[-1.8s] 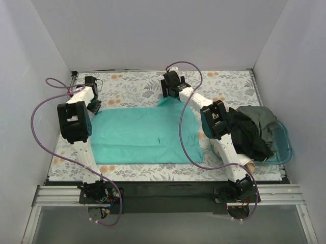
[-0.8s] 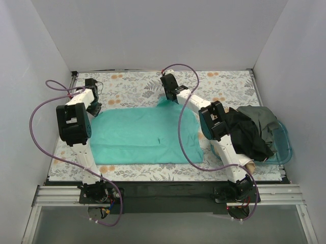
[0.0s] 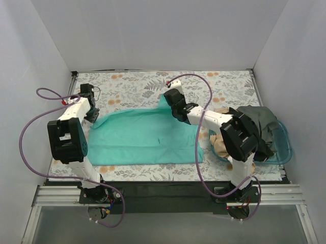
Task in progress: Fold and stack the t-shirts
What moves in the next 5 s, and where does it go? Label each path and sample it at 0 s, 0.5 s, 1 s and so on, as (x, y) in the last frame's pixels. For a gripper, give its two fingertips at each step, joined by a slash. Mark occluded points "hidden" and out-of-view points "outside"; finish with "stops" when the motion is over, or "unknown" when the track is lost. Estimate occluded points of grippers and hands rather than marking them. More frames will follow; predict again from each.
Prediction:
teal t-shirt: (146, 135) (146, 140) (146, 142) (146, 144) (146, 144) (146, 144) (145, 145) (146, 144) (151, 140) (152, 135) (154, 133)
robot's left gripper: (93, 122)/(94, 121) (93, 128)/(94, 127) (93, 133)/(93, 132) (88, 146)/(94, 131) (95, 136)/(101, 119) (104, 145)/(113, 130) (102, 145)/(111, 130) (105, 145)/(114, 130) (116, 150)/(126, 136) (144, 162)/(158, 151) (159, 160)/(175, 152)
robot's right gripper: (179, 103)/(179, 103) (184, 115)/(184, 115) (187, 126)/(187, 126) (185, 153)/(195, 151) (173, 132)/(192, 130) (174, 128)/(189, 122) (177, 147)/(192, 140) (174, 149)/(189, 146) (173, 129)/(188, 128) (153, 100)/(165, 97) (149, 95)/(161, 92)

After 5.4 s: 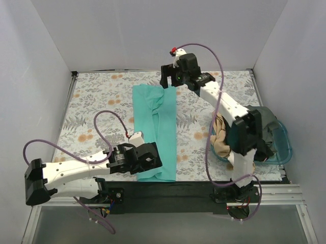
teal t-shirt: (155, 133) (155, 133) (155, 133) (155, 133) (156, 133) (157, 132) (157, 123) (157, 117) (157, 113) stops
robot's left gripper: (143, 168)/(161, 163) (129, 180)/(143, 177) (137, 179)/(138, 179) (138, 178)/(139, 178) (138, 178)/(139, 178) (140, 175)/(141, 175) (143, 145)/(144, 145) (143, 118)/(143, 118) (140, 114)/(140, 113) (134, 117)/(147, 108) (131, 127)/(144, 116)
robot's right gripper: (160, 84)/(175, 79) (170, 157)/(184, 150) (166, 176)/(178, 168) (169, 178)/(178, 173) (178, 177)/(178, 177) (177, 173)/(177, 173) (174, 141)/(174, 141) (171, 117)/(171, 117) (172, 111)/(172, 111) (165, 110)/(179, 108) (169, 122)/(183, 120)

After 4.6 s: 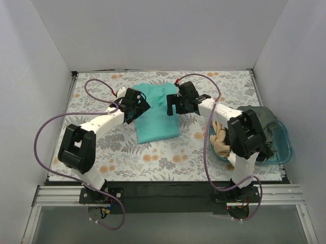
teal t-shirt: (157, 112) (157, 112) (157, 112) (157, 112) (157, 112) (157, 112) (157, 112) (157, 112) (157, 112) (157, 114) (160, 130)
robot's left gripper: (134, 118)/(147, 107) (129, 127)/(142, 117) (132, 120)/(140, 114) (137, 118)/(140, 116) (140, 113)/(140, 113) (139, 114)/(140, 113) (129, 114)/(143, 105) (130, 142)/(144, 133) (134, 143)/(142, 137) (140, 141)/(141, 140) (139, 159)/(140, 159)
robot's right gripper: (167, 113)/(182, 111) (168, 120)/(180, 117) (163, 106)/(170, 104) (167, 106)/(167, 106) (170, 102)/(170, 102) (174, 104)/(174, 104) (169, 106)/(182, 103) (176, 133)/(187, 133) (177, 134)/(179, 134) (177, 135)/(177, 135) (179, 157)/(179, 157)

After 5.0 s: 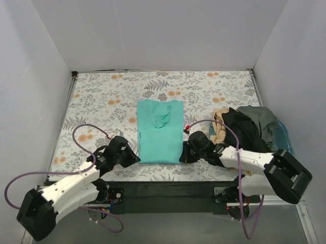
teal t-shirt: (160, 132) (160, 132) (161, 121) (161, 117) (160, 115) (160, 115) (160, 114) (160, 117) stops
robot's left gripper: (139, 159)/(140, 159) (140, 148)/(140, 148) (141, 120)/(141, 120) (136, 103)/(136, 102) (138, 99)/(139, 99) (137, 103)/(148, 95) (143, 106)/(156, 98) (143, 129)/(155, 120) (133, 120)/(147, 111) (133, 119)/(146, 113) (144, 116)/(145, 116)
robot's right gripper: (180, 159)/(180, 159) (180, 150)/(180, 150) (183, 120)/(183, 120) (182, 105)/(182, 105) (179, 104)/(179, 104) (175, 101)/(184, 102) (164, 106)/(175, 104) (169, 125)/(180, 126) (173, 122)/(185, 120) (184, 128)/(197, 125) (186, 129)/(200, 126)

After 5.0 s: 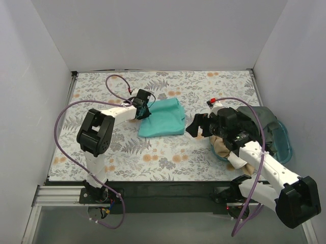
teal t-shirt: (161, 118) (149, 132) (129, 135) (107, 127) (93, 124) (89, 123) (89, 123) (88, 124) (85, 126) (82, 127) (80, 128)
robot's left gripper: (144, 116)/(145, 116) (129, 131)/(130, 131) (106, 125)/(107, 124) (85, 114)/(86, 113) (73, 116)/(75, 116) (64, 100)/(81, 94) (103, 110)/(115, 105) (107, 117)/(112, 115) (104, 122)/(105, 122) (104, 124)/(117, 116) (118, 121)/(133, 112)
robot's right gripper: (186, 129)/(200, 126) (189, 135)/(203, 133) (189, 137)/(203, 134) (187, 137)/(200, 134) (187, 136)/(200, 134) (187, 135)/(200, 133) (188, 134)/(200, 132) (188, 134)/(201, 132) (188, 134)/(201, 132) (190, 133)/(203, 132) (200, 120)/(216, 121)

